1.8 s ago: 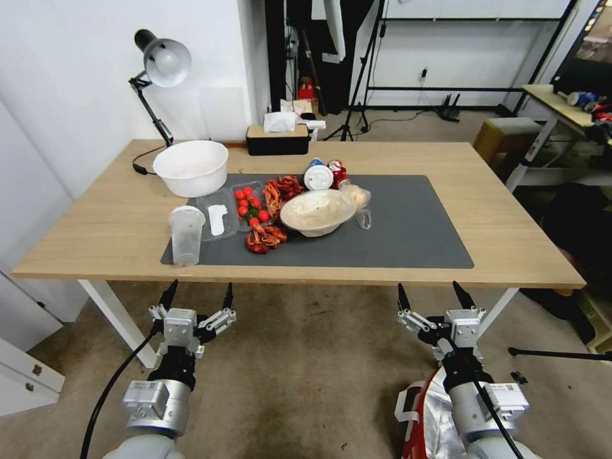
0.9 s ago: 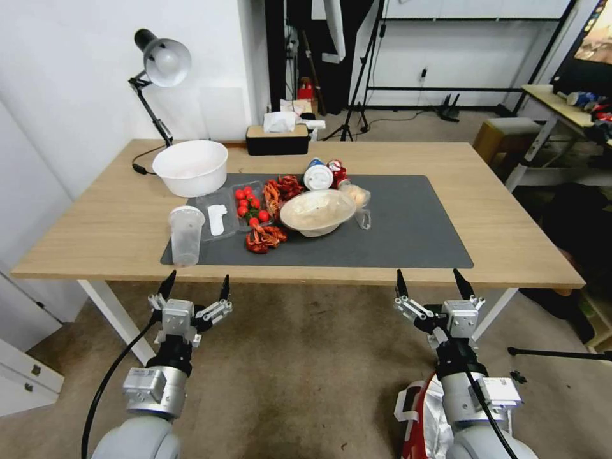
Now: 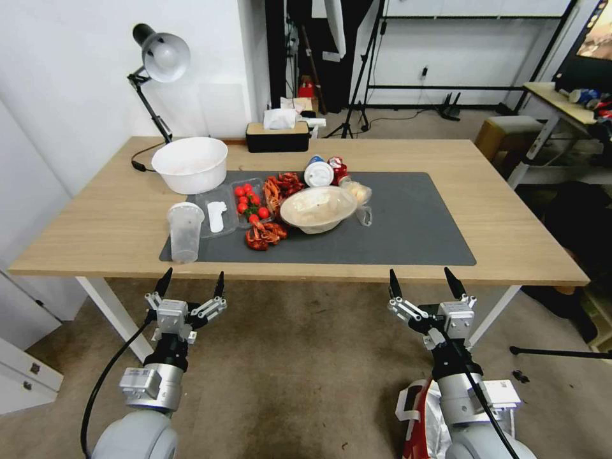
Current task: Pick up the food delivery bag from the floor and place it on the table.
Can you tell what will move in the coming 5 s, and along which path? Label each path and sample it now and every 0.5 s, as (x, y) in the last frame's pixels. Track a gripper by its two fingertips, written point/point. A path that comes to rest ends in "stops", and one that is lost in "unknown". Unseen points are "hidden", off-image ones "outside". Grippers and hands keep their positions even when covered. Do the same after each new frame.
red and white delivery bag: (455, 427) (458, 426) (461, 425) (464, 423) (468, 422) (471, 422) (473, 420) (476, 419) (479, 417) (482, 415) (485, 414)

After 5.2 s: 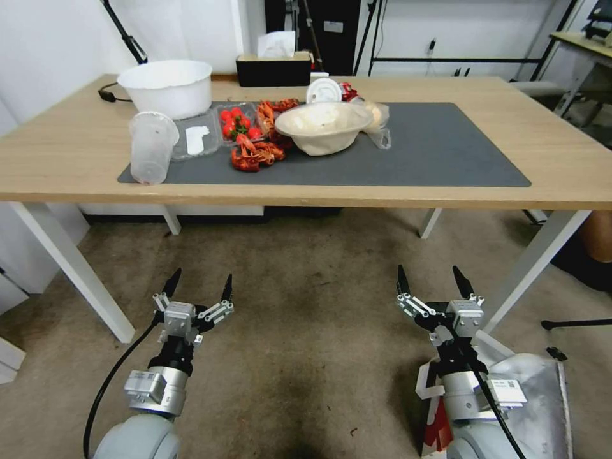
red and white delivery bag: (487, 413) (489, 411) (493, 409) (497, 406) (501, 404) (506, 401) (509, 399) stops
robot's right gripper: (454, 268)/(401, 267) (456, 264)/(403, 263) (456, 264)/(403, 264) (457, 265)/(403, 264) (455, 269)/(402, 268) (453, 271)/(401, 270) (454, 271)/(402, 270) (465, 265)/(411, 264) (541, 274)/(481, 271) (610, 298)/(543, 289) outside/(575, 309)

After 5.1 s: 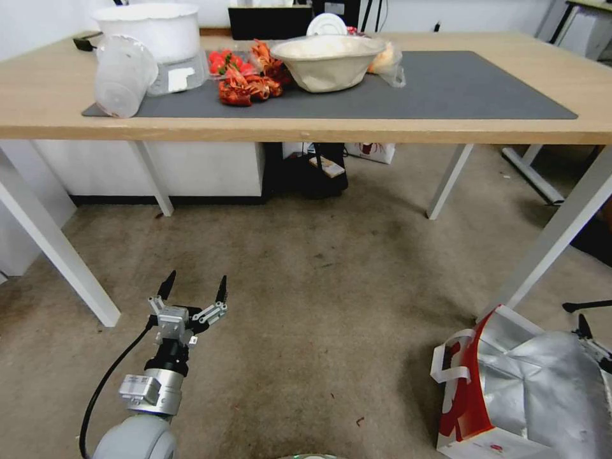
red and white delivery bag: (512, 398) (512, 398) (512, 398) (512, 398) (505, 394) (495, 387) (484, 381) (465, 348) (453, 352) (447, 371) (451, 382)
robot's left gripper: (177, 271)/(226, 276) (178, 274)/(226, 278) (176, 275)/(225, 279) (175, 275)/(224, 279) (175, 274)/(224, 278) (173, 275)/(222, 278) (169, 273)/(218, 276) (168, 269)/(218, 273) (165, 265)/(216, 270) stops
robot's right gripper: outside/(579, 312) outside/(584, 341) outside/(567, 348) (592, 358)/(571, 352) (582, 355)/(582, 355) (551, 329)/(550, 329) (507, 278)/(507, 278) (470, 231)/(470, 231) (458, 222)/(458, 223) (459, 241)/(459, 241) (466, 252)/(466, 252)

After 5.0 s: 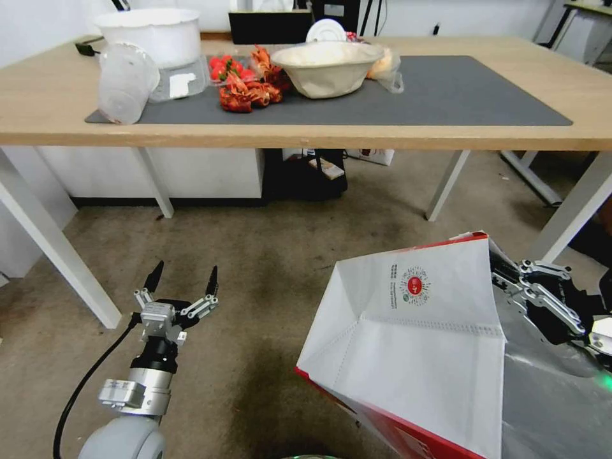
robot's right gripper: (466, 252)/(466, 252) (468, 254)/(468, 254) (471, 259)/(471, 259) (472, 261)/(472, 261) (473, 261)/(473, 261) (474, 263)/(474, 263) (475, 263)/(475, 263) (477, 264)/(477, 264) (472, 262)/(472, 262) (464, 266)/(464, 266) (460, 268)/(460, 268)

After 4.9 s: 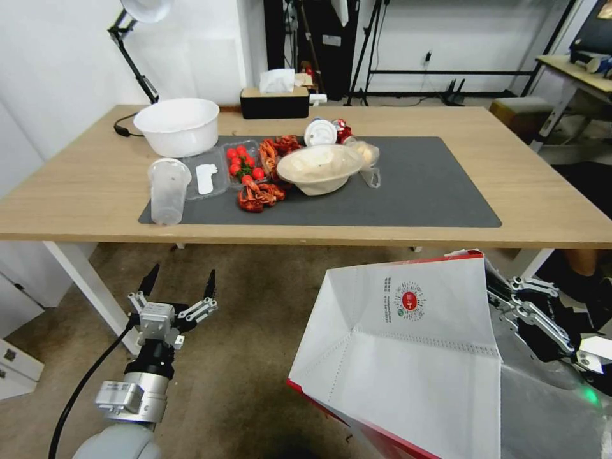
red and white delivery bag: (447, 391) (446, 391) (443, 390) (441, 388) (441, 387) (440, 375) (438, 346) (436, 316) (442, 270) (457, 220) (464, 189)
robot's left gripper: (161, 265)/(215, 270) (163, 265)/(216, 271) (164, 266)/(218, 271) (164, 264)/(217, 270) (164, 265)/(218, 271) (166, 262)/(220, 269) (164, 263)/(219, 269) (162, 264)/(217, 270) (166, 266)/(221, 272) (172, 269)/(226, 276) (172, 270)/(227, 278)
robot's right gripper: (460, 268)/(460, 268) (460, 268)/(460, 269) (455, 268)/(455, 269) (455, 267)/(455, 268) (454, 267)/(454, 267) (453, 267)/(453, 268) (456, 252)/(456, 252) (474, 185)/(474, 186) (511, 108)/(511, 108) (548, 71)/(548, 71) (572, 58)/(572, 57)

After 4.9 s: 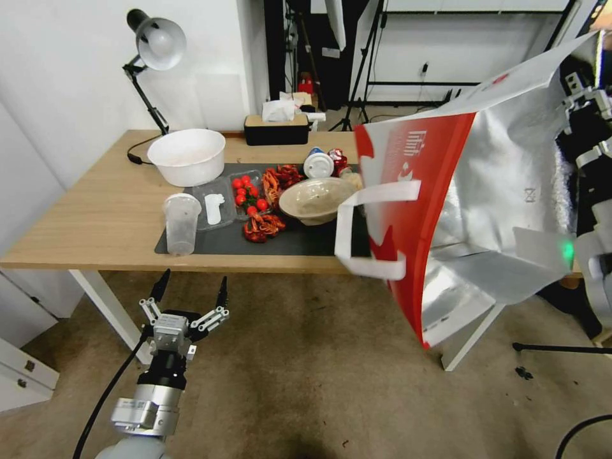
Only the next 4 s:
red and white delivery bag: (464, 191) (465, 180) (473, 178) (479, 176) (473, 172) (452, 164) (439, 160) stops
robot's right gripper: (570, 58)/(570, 58) (561, 77)/(560, 77) (571, 83)/(570, 83) (580, 88)/(580, 87) (584, 90)/(573, 84) (591, 97)/(558, 81) (603, 109)/(549, 106) (566, 162)/(506, 167) (494, 252)/(446, 255)

